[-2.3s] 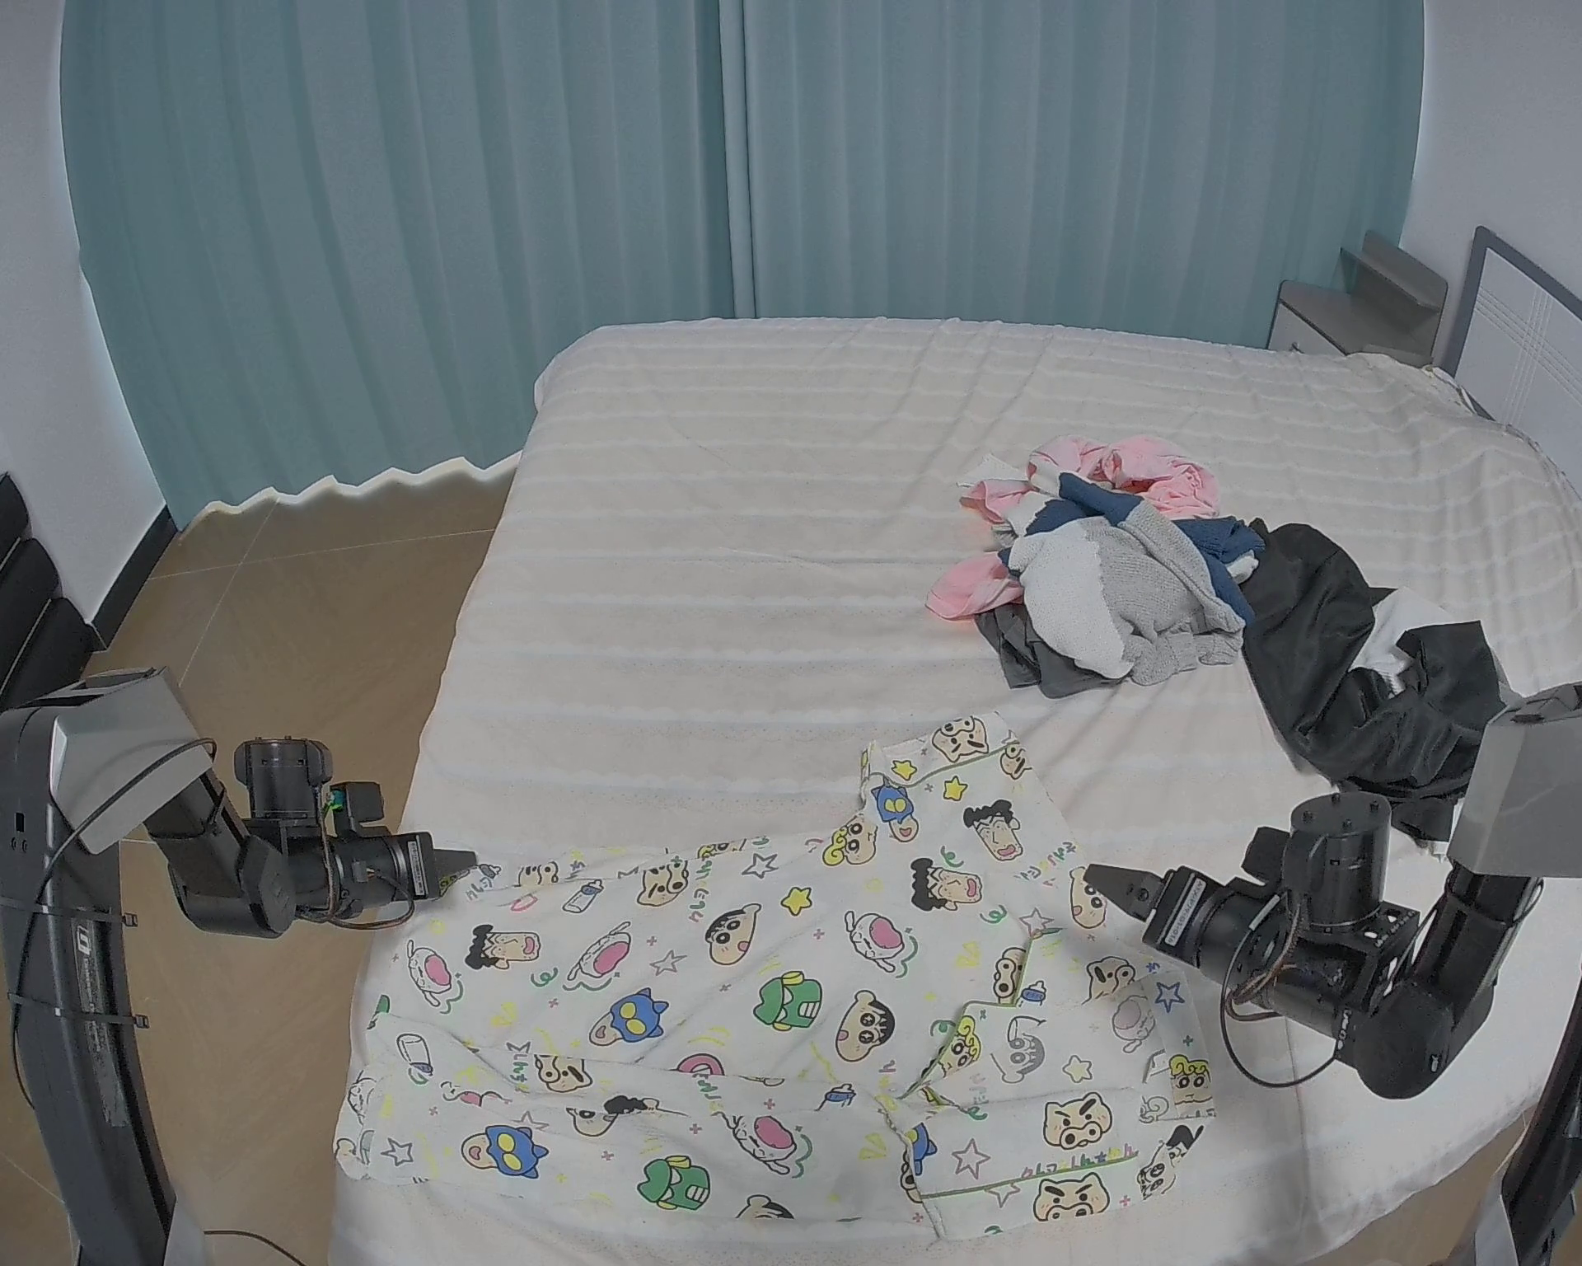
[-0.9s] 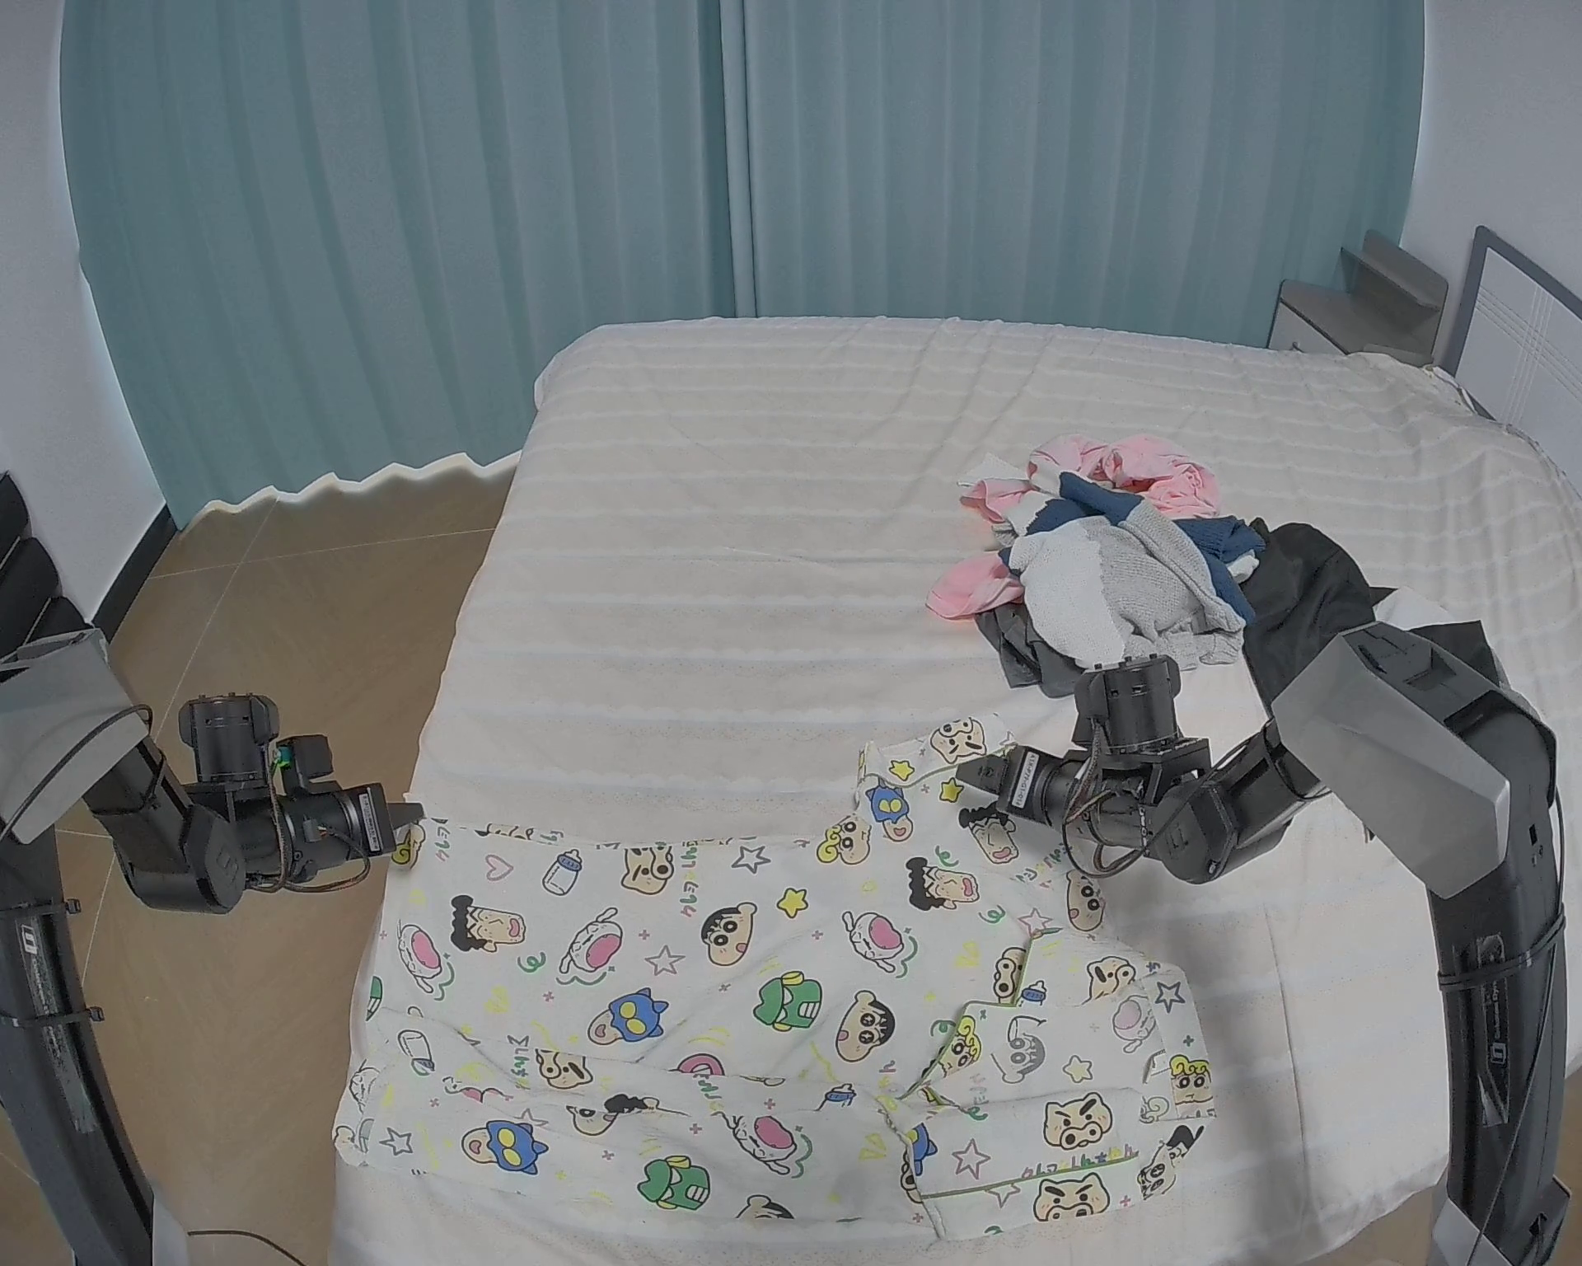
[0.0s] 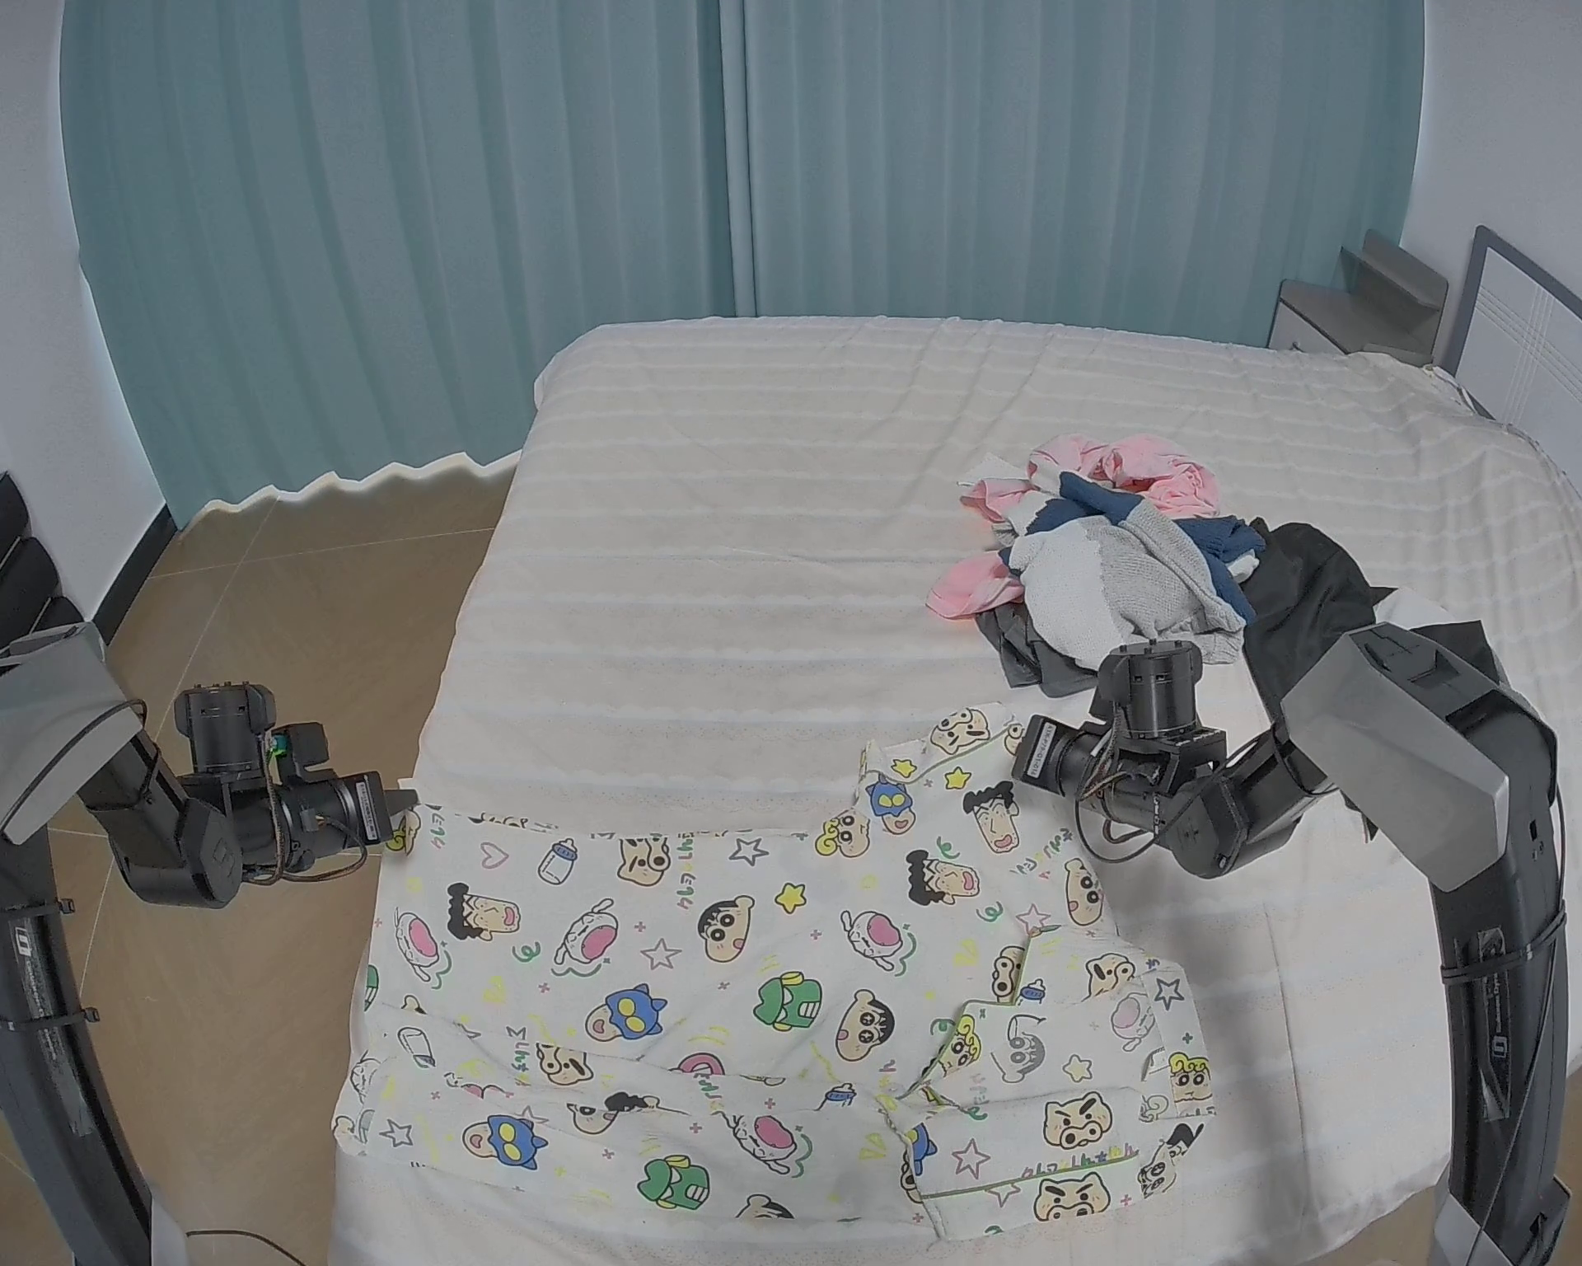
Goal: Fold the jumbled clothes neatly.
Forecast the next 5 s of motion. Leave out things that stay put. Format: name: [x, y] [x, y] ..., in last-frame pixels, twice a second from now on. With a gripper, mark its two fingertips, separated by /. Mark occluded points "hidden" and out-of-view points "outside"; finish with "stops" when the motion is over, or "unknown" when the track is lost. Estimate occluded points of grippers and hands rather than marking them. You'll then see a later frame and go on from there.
white cartoon-print shirt: [794, 1004] [788, 1004] [788, 1005] [788, 1006] [787, 1006] [783, 1011] [780, 1036] [779, 1062] [779, 1079] stops
robot's left gripper: [401, 794]/[404, 793] [392, 782]/[396, 782] [392, 785]/[396, 784] [392, 788]/[396, 788] [389, 782]/[393, 782] [381, 793]/[385, 793] [367, 824]/[371, 825] [351, 911]/[355, 912] [356, 969]/[360, 970] [360, 998]/[363, 1000] [366, 1024]/[374, 1027]
robot's right gripper: [1020, 737]/[1023, 738] [1028, 741]/[1031, 742] [991, 744]/[1054, 767] [947, 761]/[1030, 788] [988, 759]/[992, 760] [1007, 778]/[1011, 779] [1027, 827]/[1030, 828] [1052, 919]/[1055, 919] [1064, 1003]/[1067, 1002] [1077, 1042]/[1080, 1041] [1072, 1040]/[1080, 1038]

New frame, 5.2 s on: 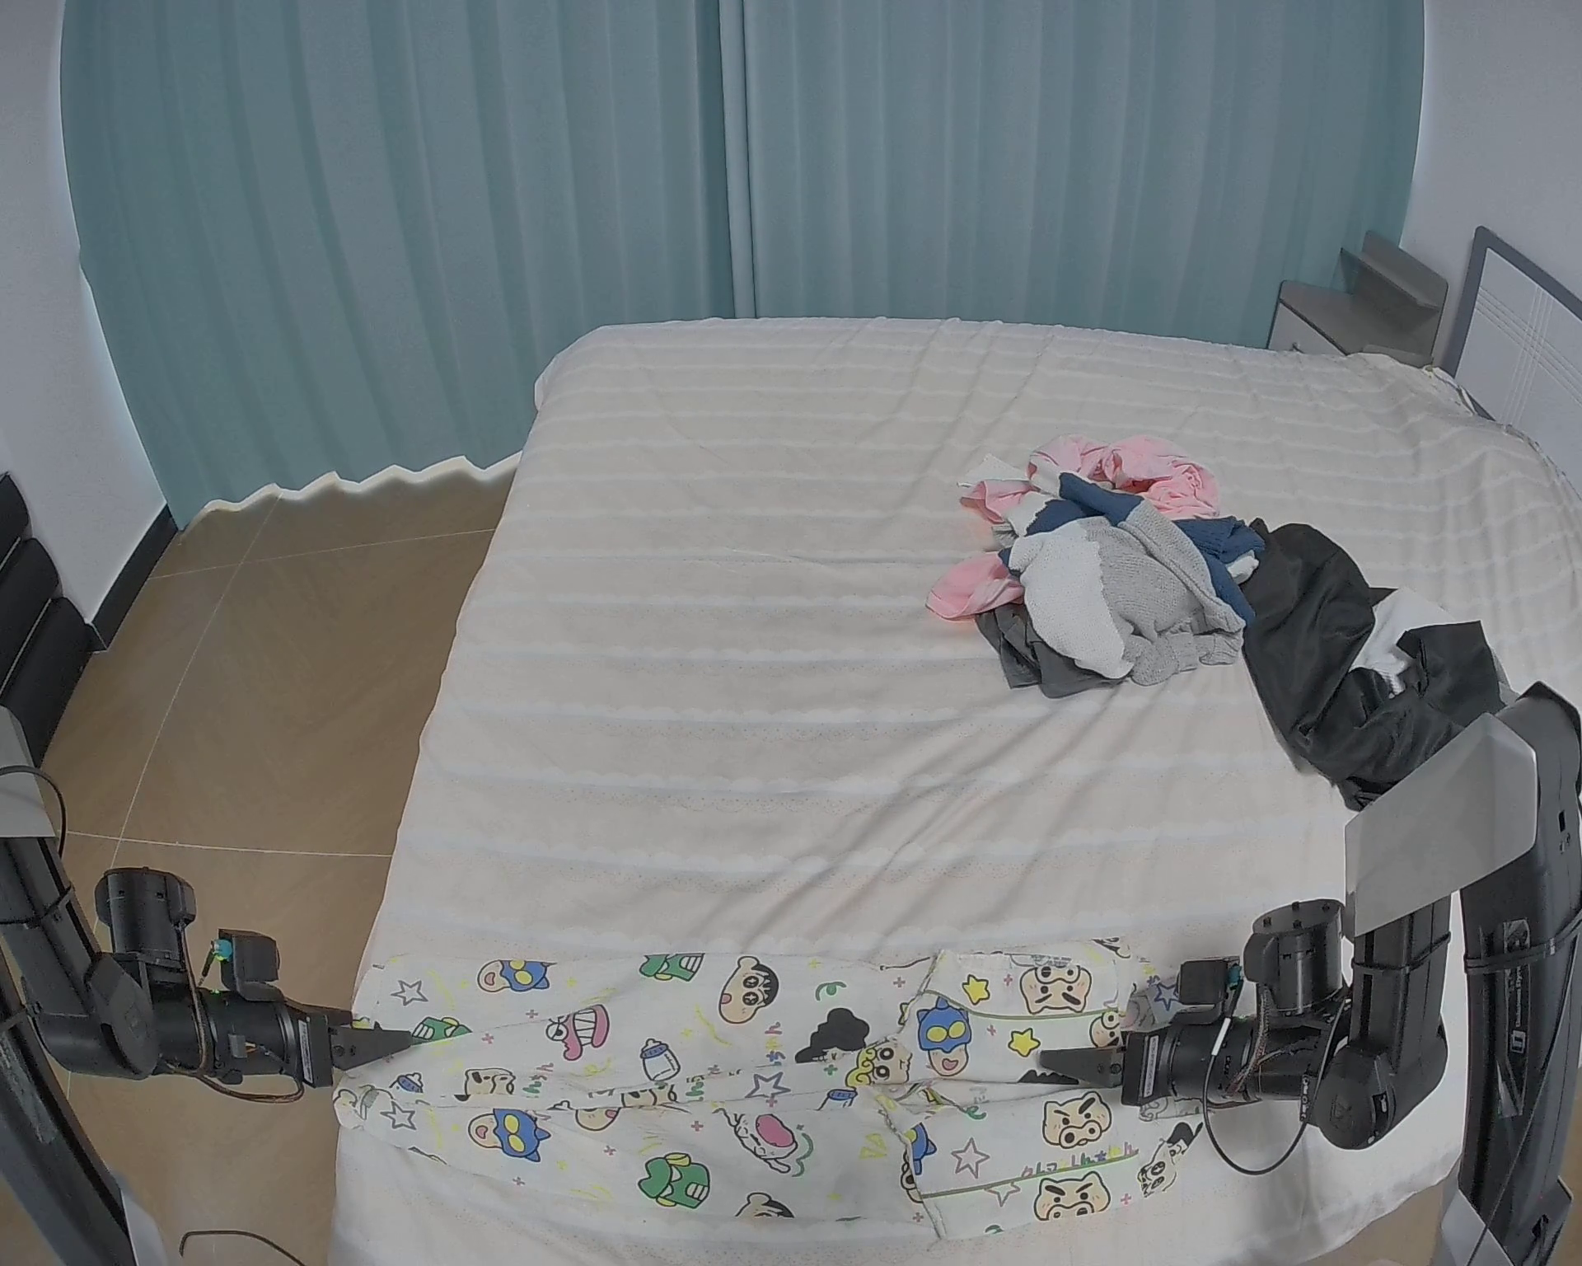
robot's left gripper: [346, 1015]/[400, 1035] [304, 969]/[366, 954] [302, 944]/[346, 902] [338, 1025]/[381, 1014] [349, 1057]/[391, 1044] [350, 1060]/[392, 1046] [350, 1060]/[392, 1046] [350, 1060]/[392, 1046] [341, 1050]/[390, 1042] [355, 1029]/[425, 1024] [377, 1024]/[450, 1026]
robot's right gripper: [1045, 1046]/[1102, 1032] [1064, 979]/[1137, 963] [1058, 903]/[1135, 890] [876, 918]/[982, 880] [860, 975]/[963, 929] [859, 985]/[954, 941] [908, 948]/[913, 946] [888, 952]/[899, 947] [904, 947]/[1012, 915] [1060, 937]/[1153, 937] [1075, 963]/[1165, 969]

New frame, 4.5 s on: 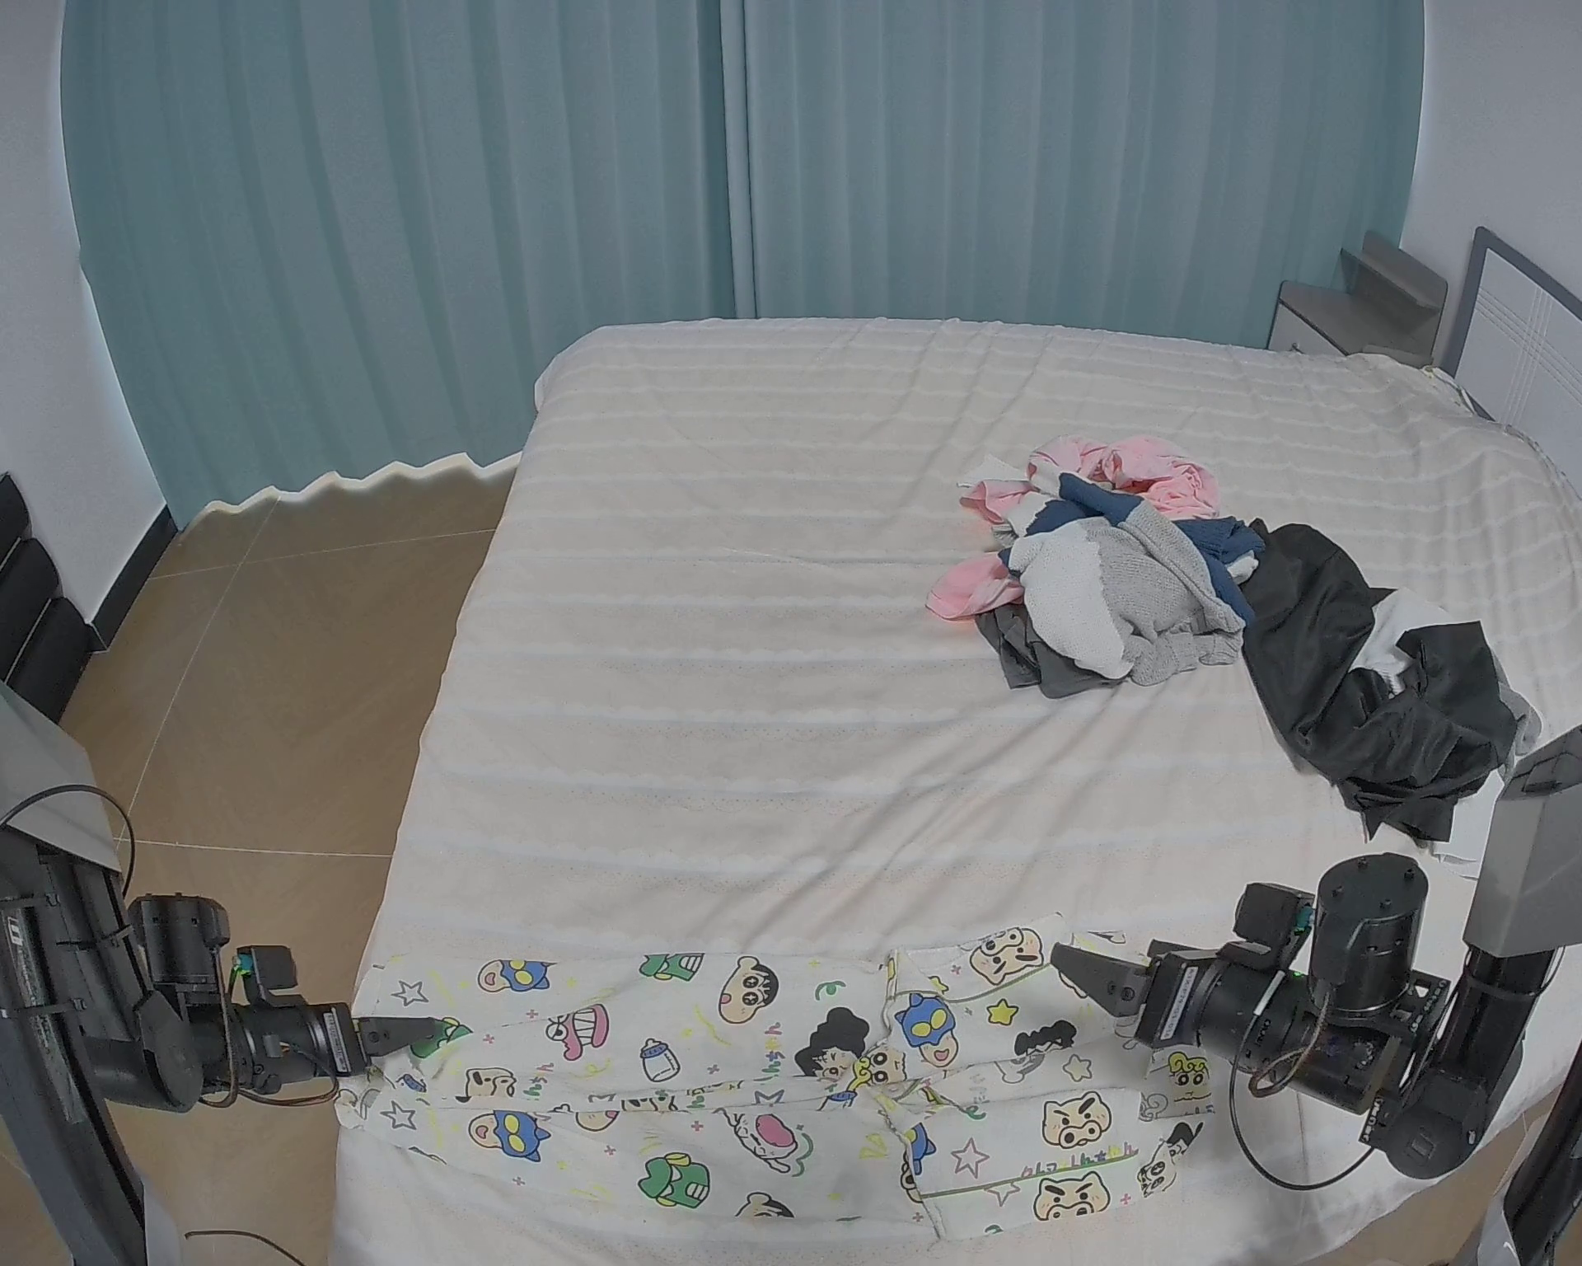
white cartoon-print shirt: [779, 1083] [779, 1083] [779, 1083] [781, 1083] [727, 1069] [672, 1056] [639, 1047] [606, 1038] [573, 1029] [594, 1035] [614, 1042]
robot's left gripper: [355, 1029]/[425, 1024] [377, 1024]/[450, 1026] [379, 1033]/[453, 1038] [421, 1043]/[427, 1043] [360, 1025]/[364, 1025] [269, 951]/[273, 950] [170, 917]/[173, 915] [180, 893]/[182, 890] [338, 884]/[342, 881] [508, 881]/[513, 879] [643, 951]/[650, 949]
robot's right gripper: [1060, 937]/[1153, 937] [1075, 963]/[1165, 969] [1074, 969]/[1164, 975] [1073, 970]/[1163, 976] [1074, 969]/[1163, 978] stops

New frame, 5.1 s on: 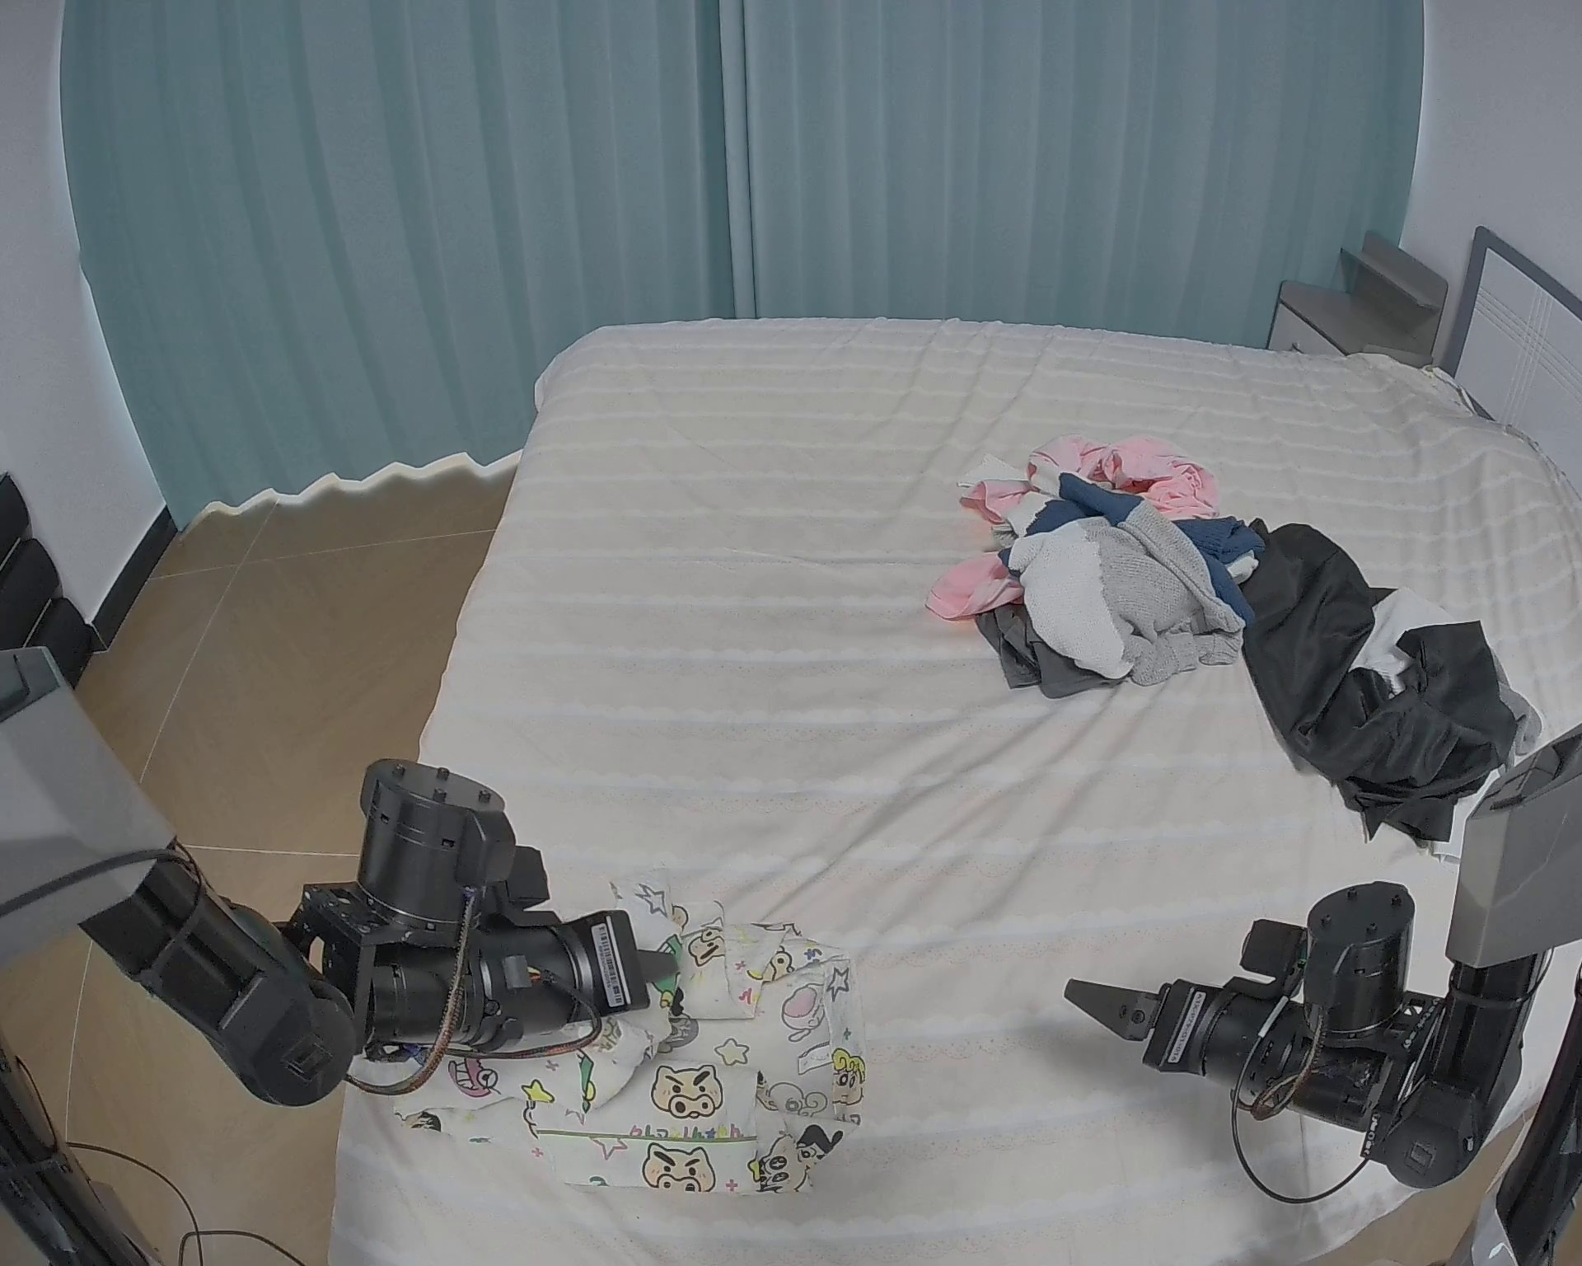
white cartoon-print shirt: [618, 1043] [628, 1043] [628, 1043] [630, 1035] [632, 981] [635, 935] [635, 935] [635, 935] [634, 966] [633, 987] [633, 987]
robot's left gripper: [659, 961]/[667, 959] [636, 971]/[742, 935] [544, 949]/[629, 899] [403, 1012]/[457, 953] [399, 1054]/[448, 998] [398, 1060]/[447, 1001] [401, 1065]/[451, 1006] [397, 1059]/[446, 996] stops
robot's right gripper: [1074, 974]/[1160, 989] [1073, 974]/[1160, 990] [1070, 969]/[1156, 985] [966, 968]/[1063, 966] [777, 857]/[894, 868] [646, 992]/[768, 985] [640, 1016]/[755, 1004] [629, 1010]/[742, 993] [631, 1003]/[743, 986] [635, 1024]/[746, 1005] [627, 1045]/[739, 1023]

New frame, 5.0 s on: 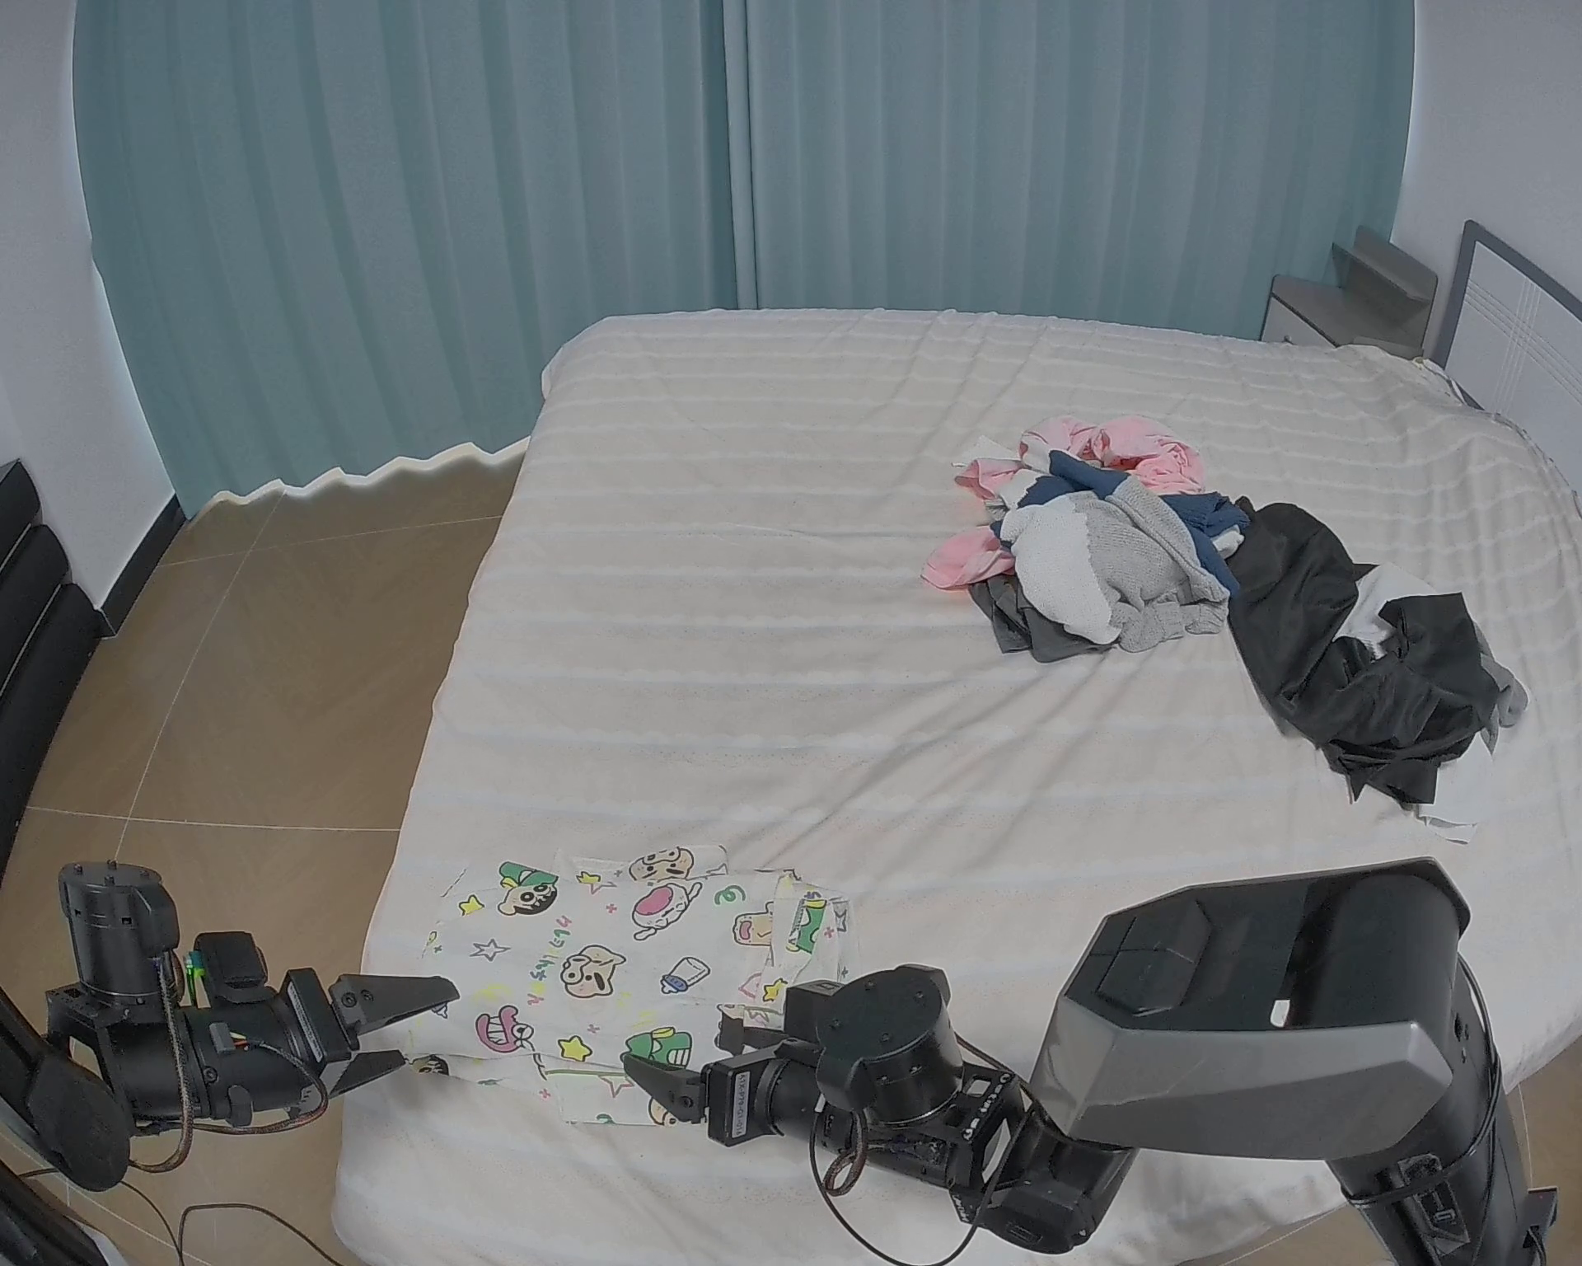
robot's left gripper: [396, 1054]/[443, 991] [396, 1054]/[444, 991] [397, 1054]/[444, 990] [397, 1054]/[444, 991] [397, 1053]/[446, 990] [369, 979]/[434, 937] [365, 964]/[433, 941] [397, 978]/[459, 952] [429, 980]/[491, 956] [442, 981]/[507, 959] [478, 983]/[483, 982]
robot's right gripper: [627, 1045]/[739, 1023] [669, 1054]/[708, 1046] [724, 1075]/[729, 1074] [760, 1081]/[764, 1080] [820, 1086]/[866, 1074] [835, 1072]/[945, 1047] [779, 1023]/[889, 1009] [756, 1019]/[863, 1009] [729, 1000]/[834, 992] [708, 995]/[803, 987] [744, 982]/[753, 982]

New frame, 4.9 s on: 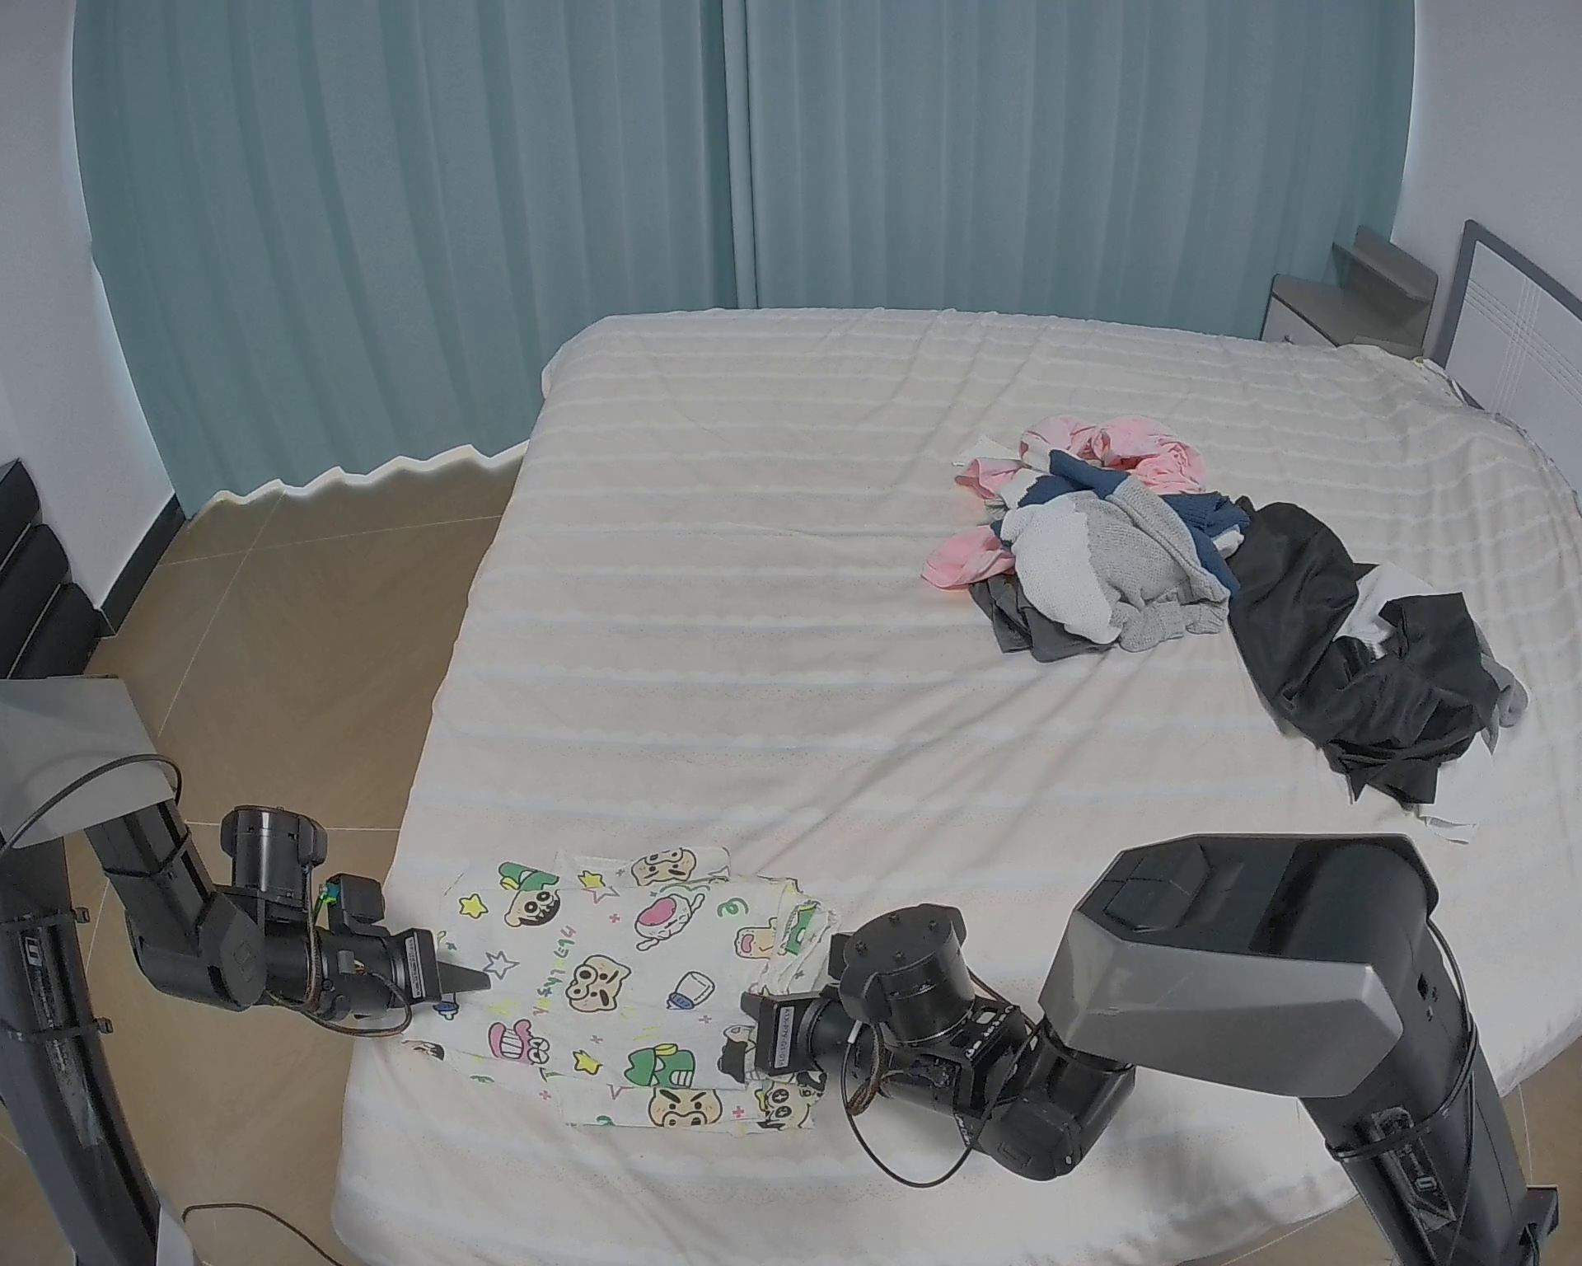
white cartoon-print shirt: [633, 989] [635, 984] [670, 972] [712, 967] [722, 959] [742, 964] [776, 977] [810, 989] [837, 1007] [836, 1041] [841, 1053]
robot's left gripper: [475, 978]/[480, 977] [490, 967]/[496, 964] [514, 924]/[520, 921] [551, 921]/[558, 918] [554, 910]/[562, 907] [572, 917]/[579, 914] [609, 925]/[616, 921] [651, 950]/[659, 946] [674, 986]/[683, 983] [675, 1026]/[683, 1024] [674, 1067]/[690, 1063]
robot's right gripper: [743, 986]/[752, 985] [756, 960]/[764, 960] [795, 936]/[804, 936] [843, 923]/[853, 922] [865, 911]/[875, 911] [893, 914]/[902, 914] [928, 918]/[937, 918] [967, 920]/[976, 921] [993, 928]/[1001, 929] [987, 974]/[995, 974] [972, 1029]/[1013, 1027]

